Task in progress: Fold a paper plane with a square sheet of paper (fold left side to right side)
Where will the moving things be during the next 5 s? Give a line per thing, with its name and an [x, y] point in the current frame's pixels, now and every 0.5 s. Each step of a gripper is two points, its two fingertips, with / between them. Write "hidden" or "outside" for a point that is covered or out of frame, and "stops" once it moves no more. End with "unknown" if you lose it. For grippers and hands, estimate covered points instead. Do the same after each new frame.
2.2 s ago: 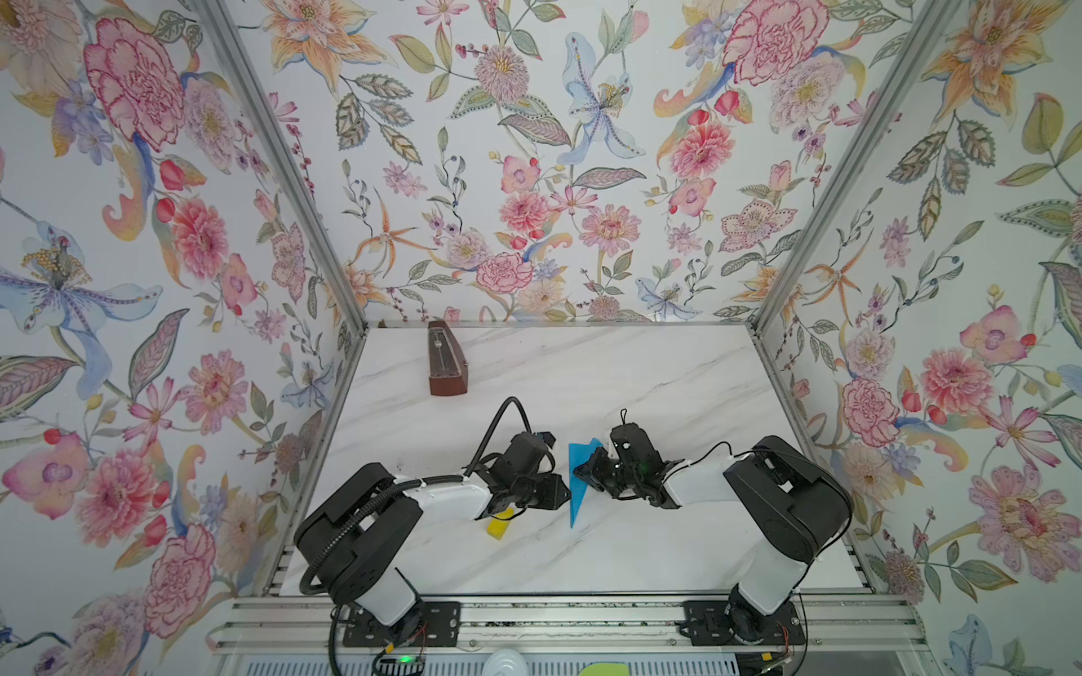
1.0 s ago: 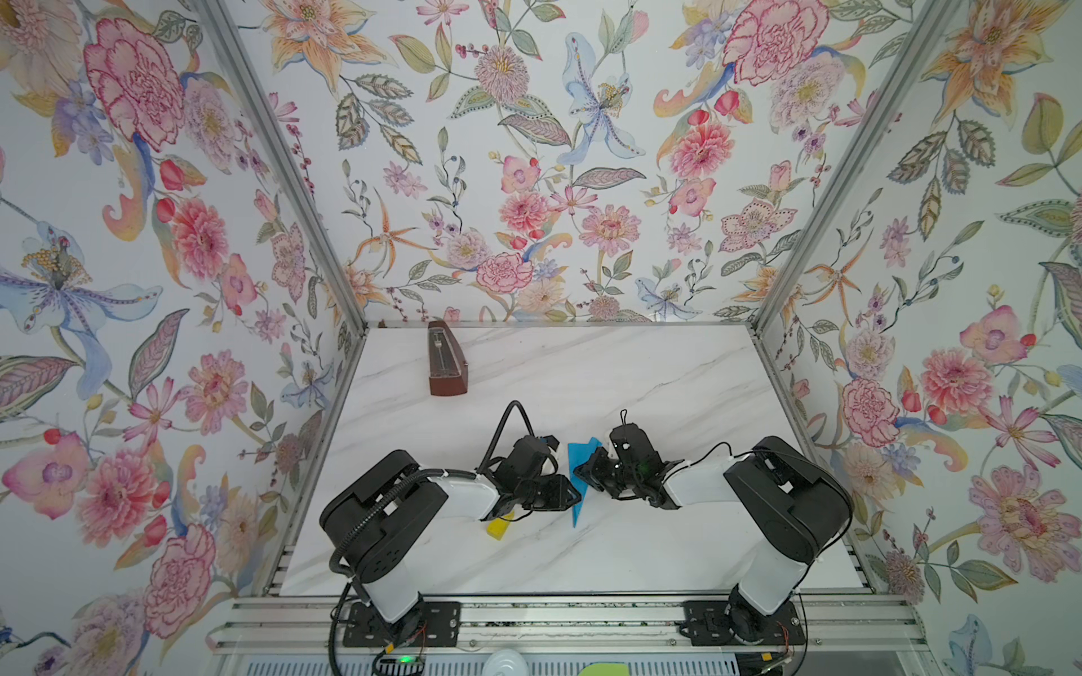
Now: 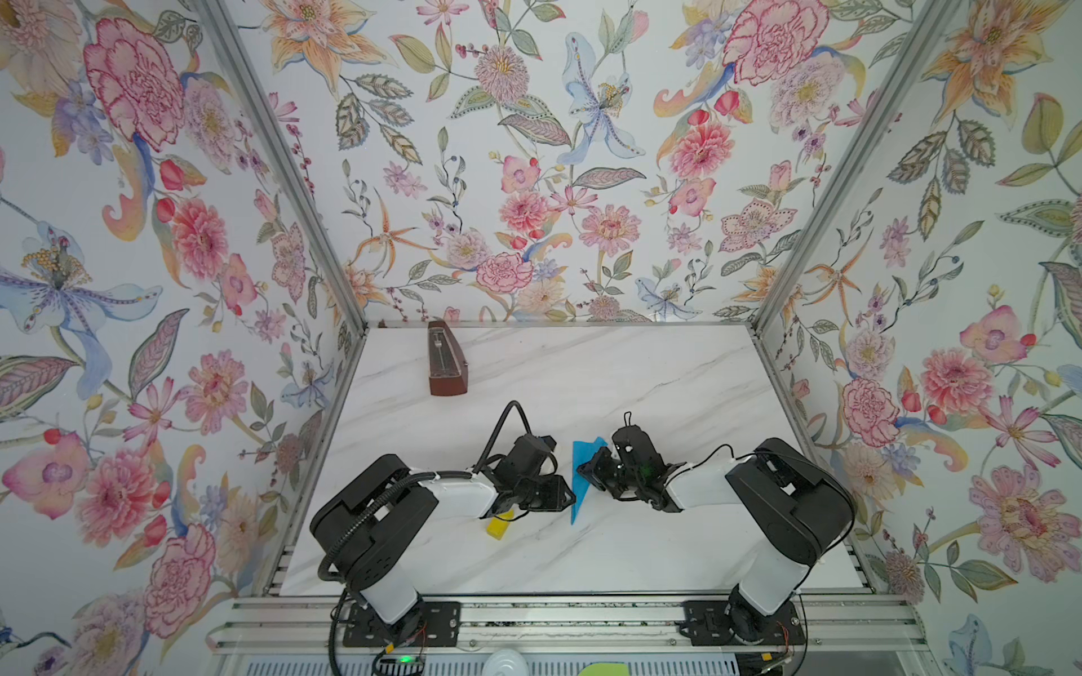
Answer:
right gripper: [578, 468]/[583, 475] [579, 468]/[584, 475] [579, 468]/[584, 475] [580, 468]/[585, 475] [580, 468]/[585, 475] [580, 468]/[585, 475] [588, 450]/[593, 458] [595, 453]/[600, 460] [602, 467]/[607, 474] stops

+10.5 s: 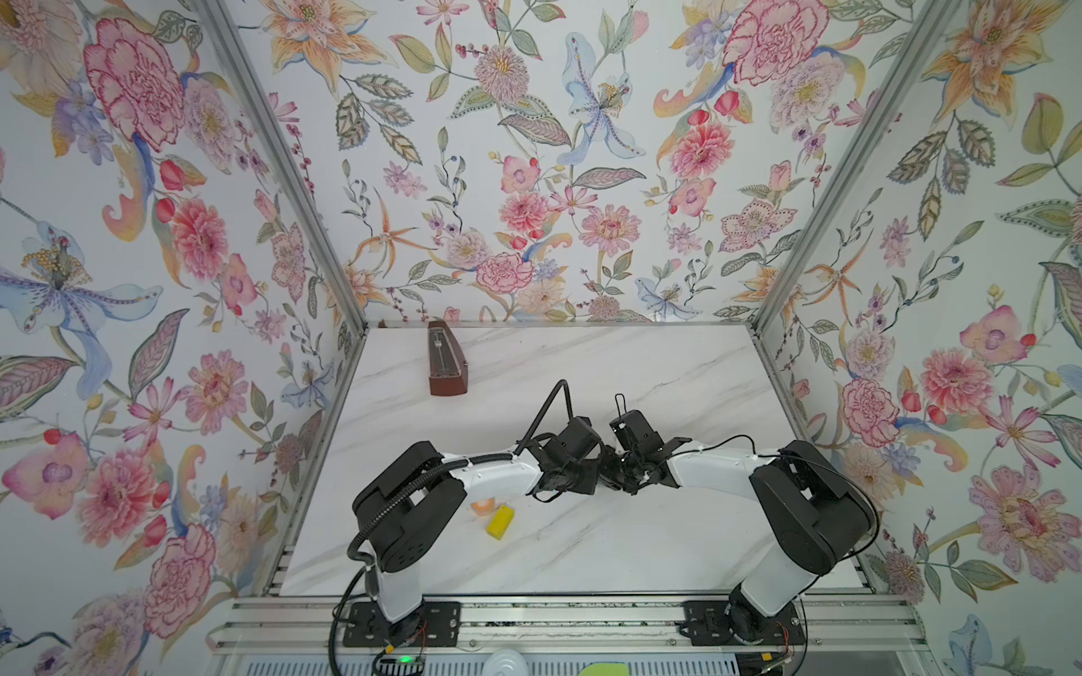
left gripper: [597, 478]/[592, 490] [588, 480]/[583, 492] [587, 478]/[582, 490] [585, 478]/[580, 490] [562, 474]/[558, 486] [550, 470]/[547, 482] [549, 469]/[546, 481] [556, 472]/[553, 484] [563, 475]/[560, 487] [556, 477]/[553, 488] [541, 478]/[538, 490]

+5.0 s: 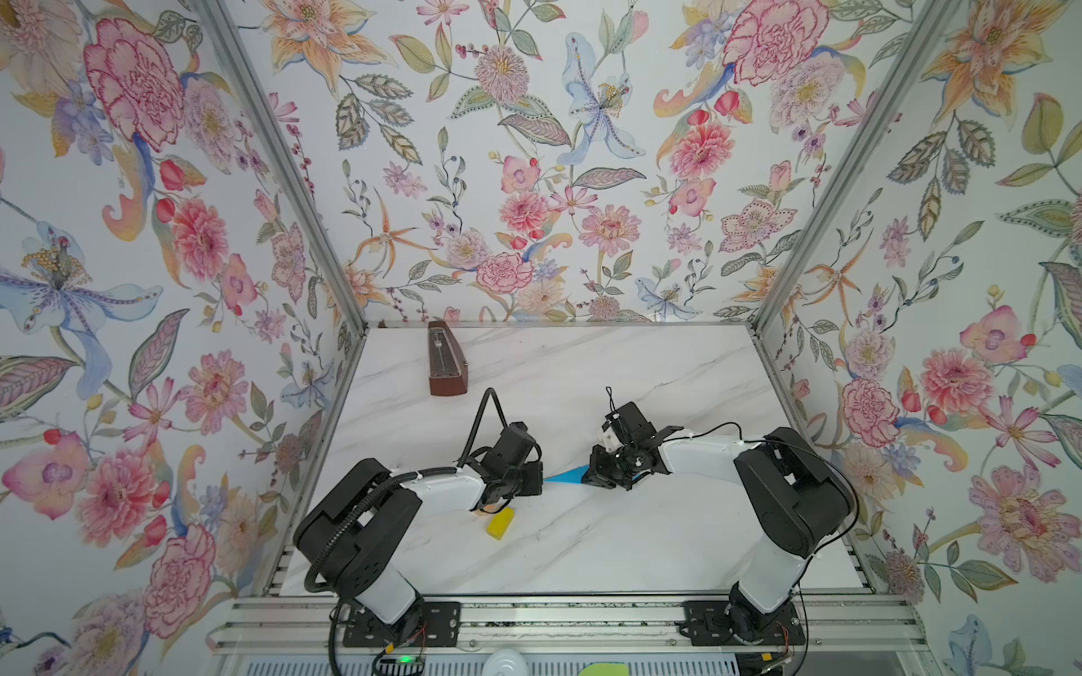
left gripper: [541, 478]/[538, 490] [556, 466]/[553, 478] [556, 475]/[553, 487] [557, 479]/[553, 490] [557, 479]/[554, 489] [556, 477]/[552, 486] [549, 463]/[542, 476] [544, 465]/[536, 478] [556, 478]/[549, 488] [563, 470]/[555, 482] [571, 475]/[564, 483]
right gripper: [582, 478]/[587, 483] [573, 477]/[580, 483] [571, 478]/[577, 485] [588, 480]/[594, 487] [617, 482]/[623, 490] [633, 481]/[639, 489] [591, 467]/[603, 474] [575, 488]/[585, 495] [595, 504]/[602, 512] [605, 500]/[612, 509] [618, 486]/[625, 493]

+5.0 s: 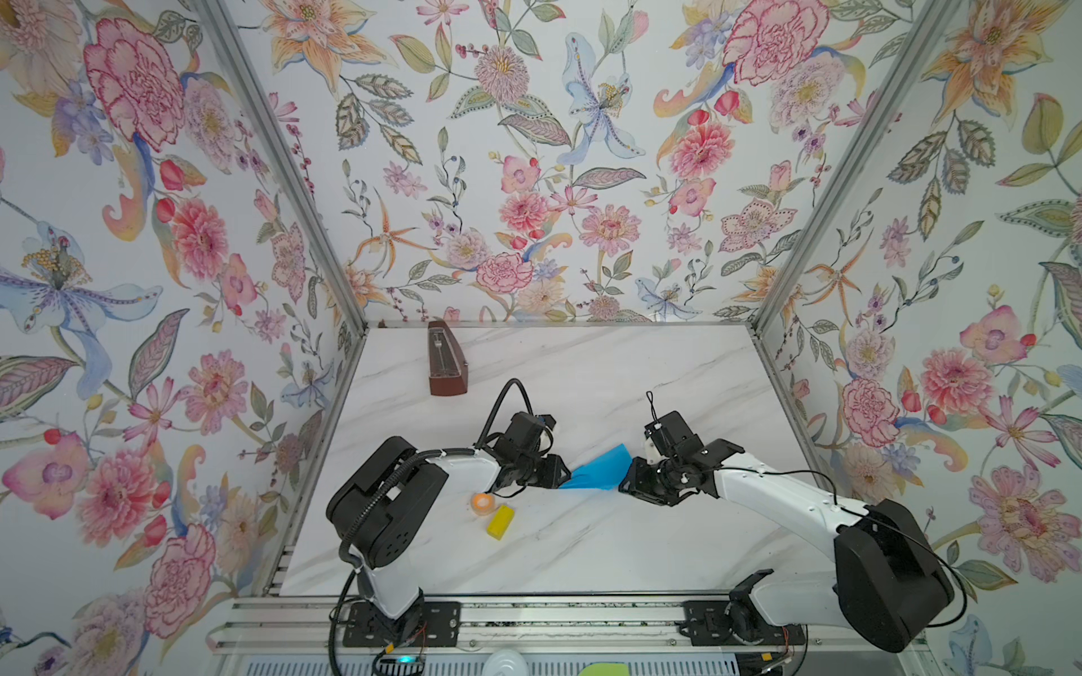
blue folded paper: [602, 472] [603, 478] [608, 481] [612, 485] [605, 478] [604, 482] [605, 466] [601, 410] [605, 402] stops
left gripper: [571, 475]/[565, 483] [581, 484]/[572, 494] [587, 484]/[577, 496] [593, 485]/[583, 499] [566, 467]/[556, 490] [556, 475]/[546, 497] [552, 472]/[543, 495] [537, 469]/[529, 493] [494, 439]/[497, 466] [428, 435]/[448, 441] [413, 418]/[438, 416]
right gripper: [619, 485]/[626, 492] [606, 469]/[618, 477] [602, 466]/[619, 472] [598, 462]/[620, 466] [593, 458]/[618, 461] [585, 471]/[608, 472] [580, 454]/[603, 456] [580, 399]/[600, 407] [610, 358]/[609, 380] [688, 428]/[685, 449] [711, 413]/[702, 439]

